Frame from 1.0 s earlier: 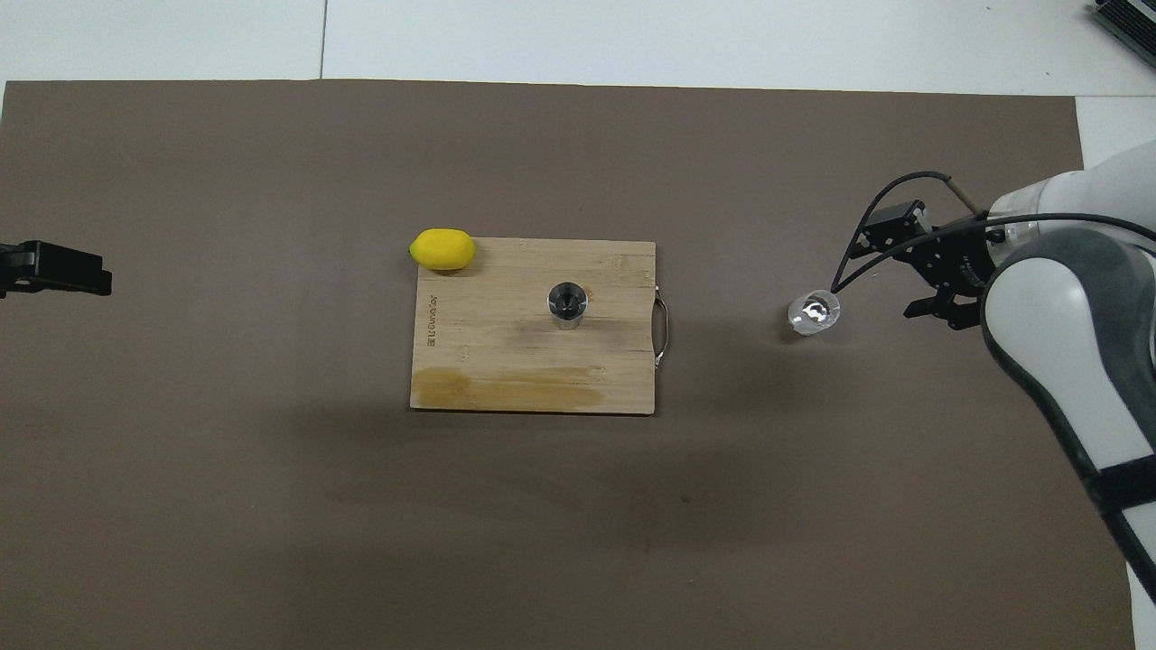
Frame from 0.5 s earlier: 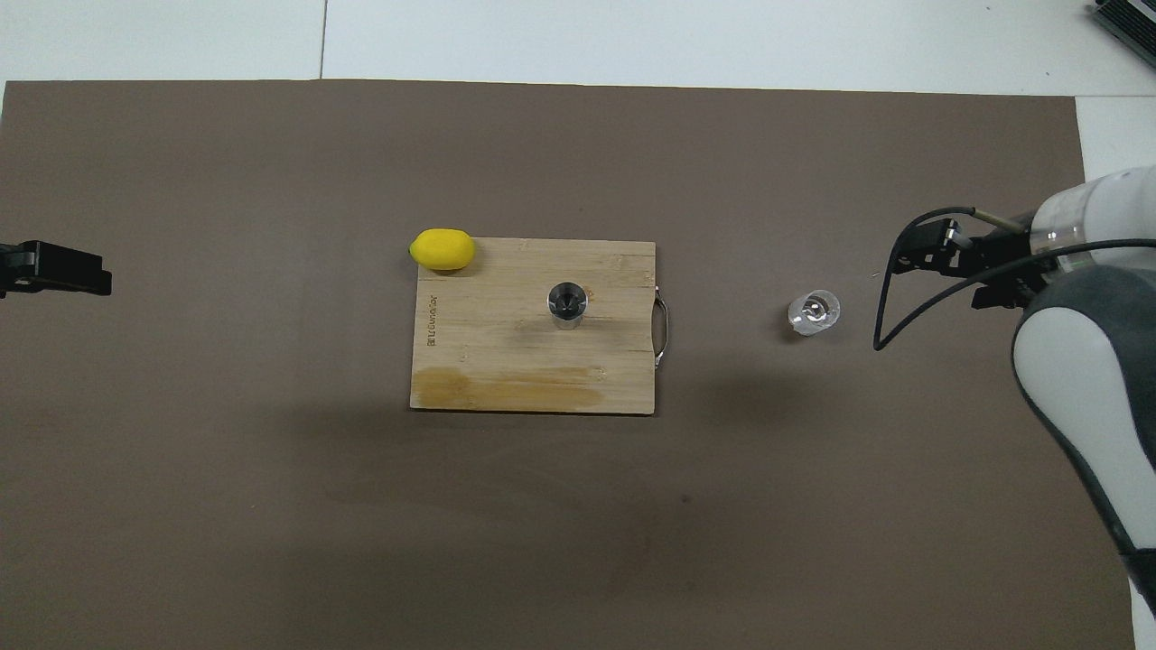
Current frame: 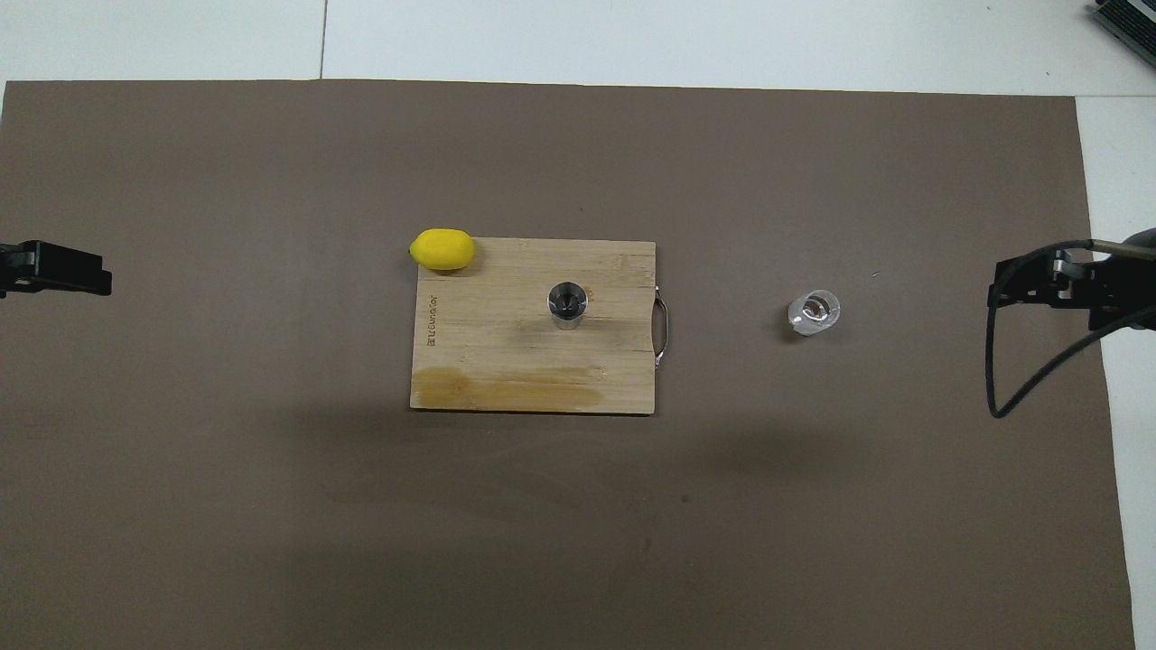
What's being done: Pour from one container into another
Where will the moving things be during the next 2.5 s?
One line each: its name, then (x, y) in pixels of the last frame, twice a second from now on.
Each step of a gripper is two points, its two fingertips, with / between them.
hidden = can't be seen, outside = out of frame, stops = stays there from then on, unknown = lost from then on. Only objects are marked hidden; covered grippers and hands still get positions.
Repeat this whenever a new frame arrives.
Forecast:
robot's right gripper: (1094, 318)/(998, 297) (1128, 321)/(1025, 304) (1107, 321)/(1006, 304) (1096, 321)/(994, 305) stops

